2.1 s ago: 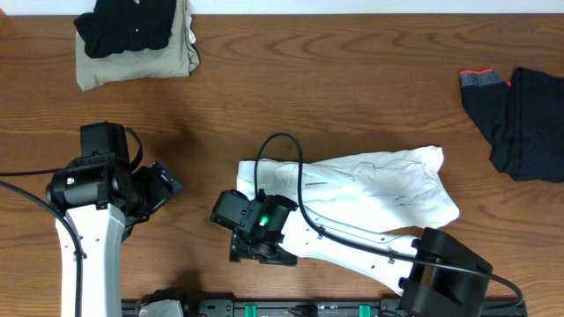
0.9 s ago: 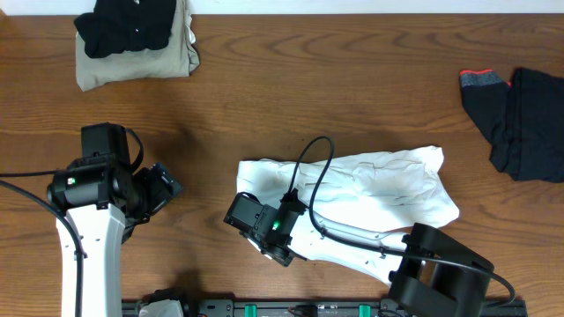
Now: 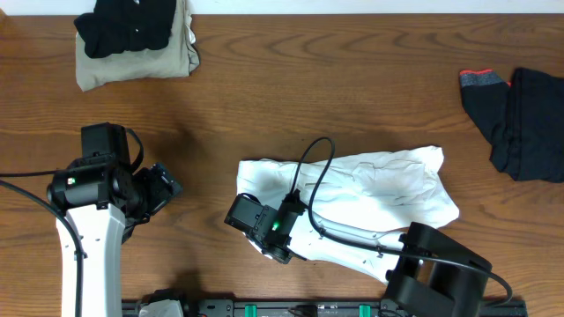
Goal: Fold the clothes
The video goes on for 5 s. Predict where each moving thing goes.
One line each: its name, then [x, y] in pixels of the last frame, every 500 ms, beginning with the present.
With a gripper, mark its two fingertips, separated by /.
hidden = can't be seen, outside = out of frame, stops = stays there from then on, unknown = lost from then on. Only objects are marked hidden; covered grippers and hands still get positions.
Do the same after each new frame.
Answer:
robot's right gripper: [261, 233]/[276, 245] [271, 236]/[271, 236] [280, 213]/[280, 213] [280, 203]/[280, 203] [287, 196]/[292, 196] [309, 191]/[326, 191] [252, 202]/[261, 198] [273, 209]/[287, 204] [302, 201]/[306, 200] [270, 142]/[284, 138] [279, 172]/[289, 170]

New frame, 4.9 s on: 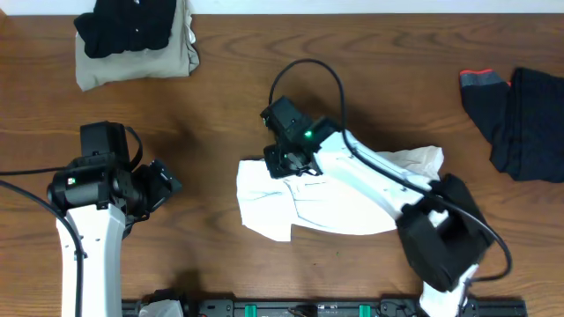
white garment: [345, 193] [345, 193] [345, 193] [345, 193] [345, 193] [341, 194] [322, 199] [300, 202] [281, 201] [292, 202] [288, 203]
robot's left gripper: [133, 217]/[170, 185] [133, 218]/[170, 186] [160, 213]/[195, 185] [226, 209]/[254, 191] [237, 202]/[263, 187] [247, 198]/[265, 187] [249, 203]/[250, 202] [191, 194]/[192, 194] [201, 182]/[202, 182] [232, 190]/[233, 189] [213, 205]/[214, 205]
robot's right gripper: [274, 168]/[284, 166] [297, 175]/[312, 171] [307, 150]/[354, 142] [312, 153]/[359, 145] [319, 158]/[367, 149] [319, 157]/[366, 148] [320, 158]/[368, 149] [324, 158]/[371, 148] stops

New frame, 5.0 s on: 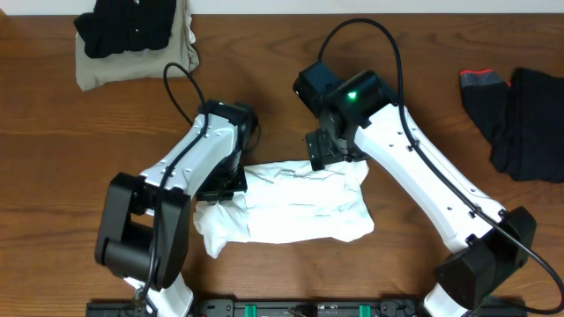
white garment: [288, 203] [291, 203] [298, 204] [302, 204] [303, 203] stops
robot's left gripper: [213, 205]/[214, 205] [230, 204]/[231, 204] [259, 209]/[260, 209] [264, 209]/[284, 209] [282, 185]/[323, 188] [277, 167]/[321, 172] [138, 203]/[183, 176] [134, 213]/[179, 183] stops
robot's right gripper: [325, 159]/[373, 149] [324, 157]/[371, 147] [324, 157]/[371, 147] [329, 148]/[377, 142] [344, 135]/[393, 135] [345, 132]/[392, 134] [276, 163]/[277, 162] [227, 205]/[231, 202] [232, 208]/[236, 206] [264, 177]/[271, 175] [293, 185]/[295, 185]

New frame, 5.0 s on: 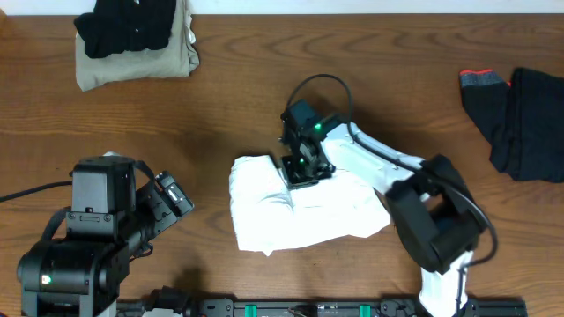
white garment: [306, 201] [305, 201] [305, 203] [310, 203] [313, 199] [313, 199] [316, 198] [331, 192] [339, 192] stops
robot's right gripper: [293, 185]/[295, 185] [281, 175]/[294, 172] [257, 213]/[265, 211] [276, 228]/[285, 228] [273, 187]/[279, 186] [265, 166]/[265, 166] [257, 183]/[257, 183] [277, 168]/[277, 168] [324, 145]/[332, 145] [305, 190]/[308, 190] [315, 218]/[319, 219]

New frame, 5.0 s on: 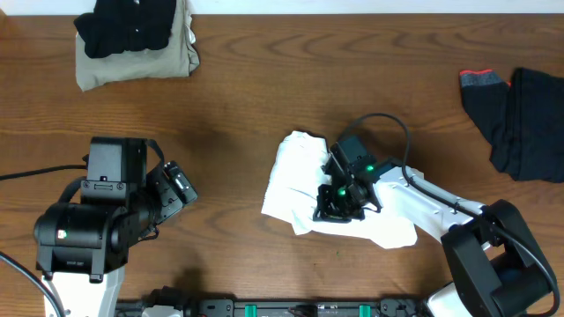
robot's right gripper: [315, 218]/[319, 219] [335, 213]/[341, 214] [374, 184]/[419, 198] [384, 201]/[423, 221] [371, 213]/[405, 232] [368, 203]/[392, 217] [364, 197]/[393, 216] [386, 197]/[424, 217] [385, 194]/[424, 209] [374, 193]/[409, 207] [370, 192]/[388, 200]

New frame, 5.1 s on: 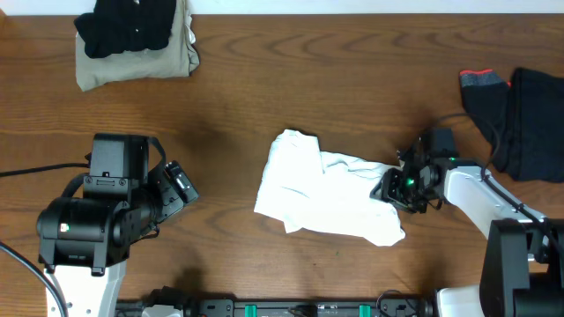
white garment: [330, 189] [346, 187] [392, 176] [388, 174] [375, 173] [372, 173] stops
robot's right gripper: [373, 196]/[383, 201] [397, 197]/[397, 197] [447, 172]/[447, 172] [413, 160]/[413, 160] [365, 169]/[370, 171] [340, 157]/[361, 160] [322, 145]/[354, 146] [386, 143]/[432, 154] [361, 149]/[395, 157] [354, 135]/[354, 135] [333, 118]/[344, 123]

